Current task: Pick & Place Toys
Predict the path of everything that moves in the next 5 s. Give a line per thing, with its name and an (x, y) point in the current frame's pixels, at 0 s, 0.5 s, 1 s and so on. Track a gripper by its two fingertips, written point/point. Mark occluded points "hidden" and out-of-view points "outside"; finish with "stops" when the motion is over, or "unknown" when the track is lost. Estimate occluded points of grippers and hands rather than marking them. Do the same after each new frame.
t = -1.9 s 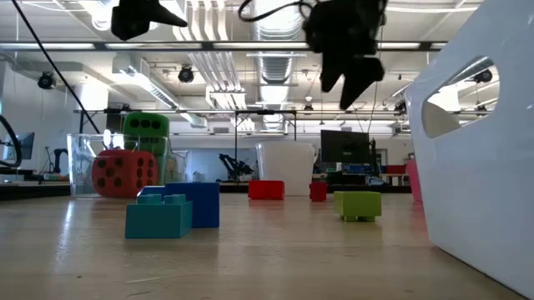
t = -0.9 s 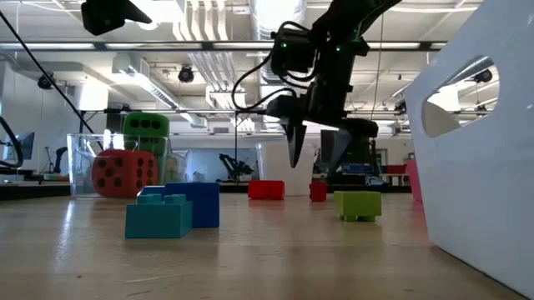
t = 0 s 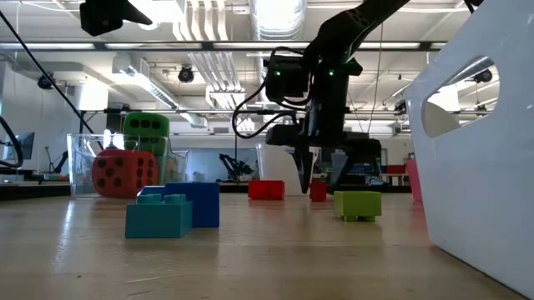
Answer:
small red block: (318, 192) (319, 190) (320, 156) (378, 97) hidden hidden hidden hidden hidden hidden hidden
robot's right gripper: (308, 197)/(333, 198) (317, 198)/(325, 199) (314, 161)/(322, 163) (386, 100)/(392, 102) (473, 108)/(482, 107) (521, 150)/(531, 148) (527, 170)/(532, 168) outside (531, 187)/outside (529, 188)/outside (521, 190)/outside

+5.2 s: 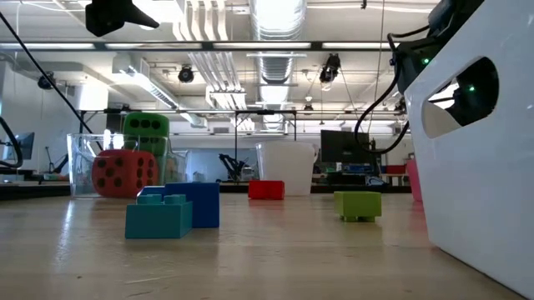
lime green block: (358, 206) (358, 206) (358, 206) (358, 206) (358, 206) (358, 206) (358, 206) (359, 205) (355, 181) (383, 112) (430, 72)
robot's right gripper: (522, 191)/outside (492, 150)/(519, 145) (377, 78)/(390, 100) (381, 130)/(367, 148) (356, 155)/(342, 167) (373, 210)/(352, 212) (365, 216)/(348, 214) (372, 225)/(361, 222) (369, 221)/(362, 219) (384, 120)/(377, 128) (446, 61)/(447, 70)

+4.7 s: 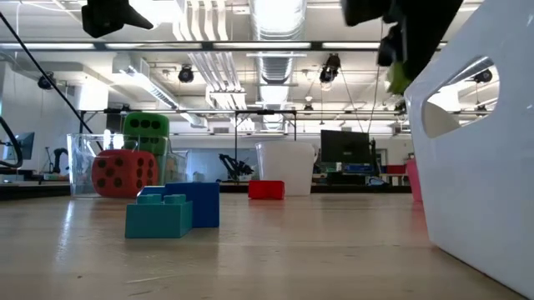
lime green block: (404, 77) (447, 68) (482, 60) hidden hidden hidden hidden hidden hidden hidden hidden
robot's left gripper: (153, 26)/outside (153, 27)/outside (153, 27)/outside (152, 27)/outside (153, 27)/outside (153, 27)/outside (153, 27)/outside (153, 27)/outside (153, 27)/outside (140, 26)/outside (31, 46)/outside
robot's right gripper: (417, 89)/(411, 99) (474, 60)/(483, 65) (491, 79)/(504, 80) (498, 142)/(507, 143) (494, 164)/(503, 165) (492, 178)/(502, 178) (494, 186)/(507, 187) (491, 187)/(510, 188) (484, 184)/(519, 186) (486, 160)/(520, 160) (438, 122)/(471, 131)

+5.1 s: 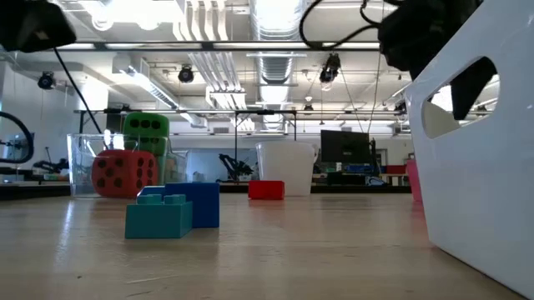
robot's left gripper: (7, 47)/outside outside outside outside outside outside outside outside outside outside outside
robot's right gripper: (431, 113)/(465, 124) (423, 81)/(452, 100) (424, 74)/(454, 97) (417, 75)/(447, 96) (414, 73)/(444, 96) (411, 73)/(440, 96) (411, 74)/(439, 96) (381, 41)/(401, 78) outside outside outside

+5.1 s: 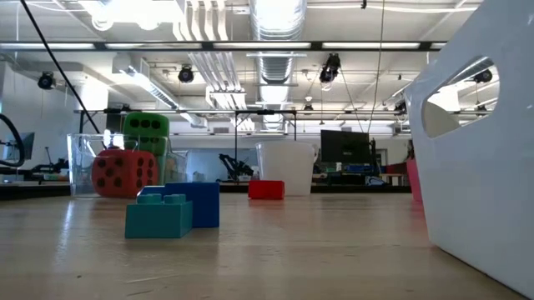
robot's right gripper: outside outside outside outside outside outside outside (455, 26)/(459, 32) (490, 115)/(501, 118) (501, 143)/(513, 145) (508, 171)/(521, 172)

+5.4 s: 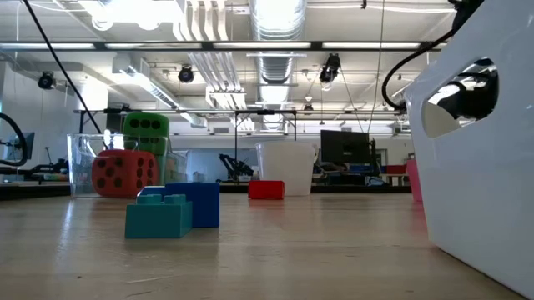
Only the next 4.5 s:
robot's left gripper: outside outside outside outside outside outside (186, 85)/(168, 24) (176, 186)/(171, 172) (196, 179)/(193, 172) (205, 176)/(201, 171)
robot's right gripper: (508, 185)/(521, 186) (516, 189)/(531, 190) (516, 189)/(530, 190) (511, 189)/outside (501, 188)/outside (476, 160)/(522, 169) (442, 111)/(478, 129) (432, 94)/(466, 116) stops

